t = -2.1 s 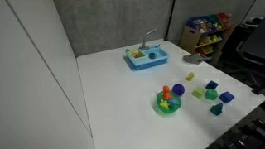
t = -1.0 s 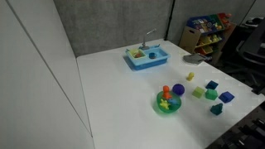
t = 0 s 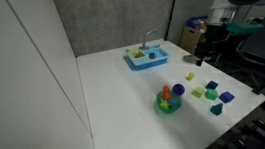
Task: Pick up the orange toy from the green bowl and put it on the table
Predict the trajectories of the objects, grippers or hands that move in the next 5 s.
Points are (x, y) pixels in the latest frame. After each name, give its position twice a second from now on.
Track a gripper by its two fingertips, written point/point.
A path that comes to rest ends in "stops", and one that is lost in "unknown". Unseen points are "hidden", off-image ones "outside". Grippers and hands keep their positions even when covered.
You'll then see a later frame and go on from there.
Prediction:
orange toy figure: (166, 93) (166, 93) (166, 93) (166, 93) (166, 93) (166, 93) (166, 93) (166, 93) (166, 93) (164, 92) (166, 86)
gripper: (213, 63)/(200, 66) (200, 63)/(188, 67) (199, 64)/(187, 69) (193, 74)/(183, 80) (186, 79)/(177, 86) (177, 80)/(168, 86) (173, 82)/(163, 87) (173, 87)/(164, 92) (170, 90)/(165, 93) (167, 91)/(165, 92) (169, 86)/(166, 87)

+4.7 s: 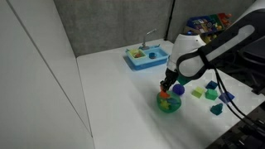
orange toy figure: (164, 92) (168, 81) (177, 68) (188, 61) (192, 65) (196, 69) (194, 71) (193, 73) (191, 78) (189, 82) (189, 83)
gripper: (167, 90)/(165, 91) (171, 80)/(169, 81) (181, 67)/(178, 68) (193, 60)/(190, 61) (200, 61)/(197, 62) (200, 67)/(197, 68) (197, 70)/(195, 70) (197, 71)/(194, 72) (194, 77)/(192, 78) (192, 80)/(189, 81) (193, 75)/(185, 78)

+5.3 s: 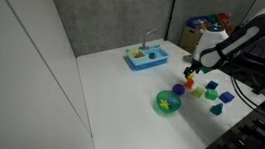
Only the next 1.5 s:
gripper: (196, 73)/(187, 78) (202, 74)/(192, 78) (210, 70)/(199, 75) (221, 65)/(209, 70)

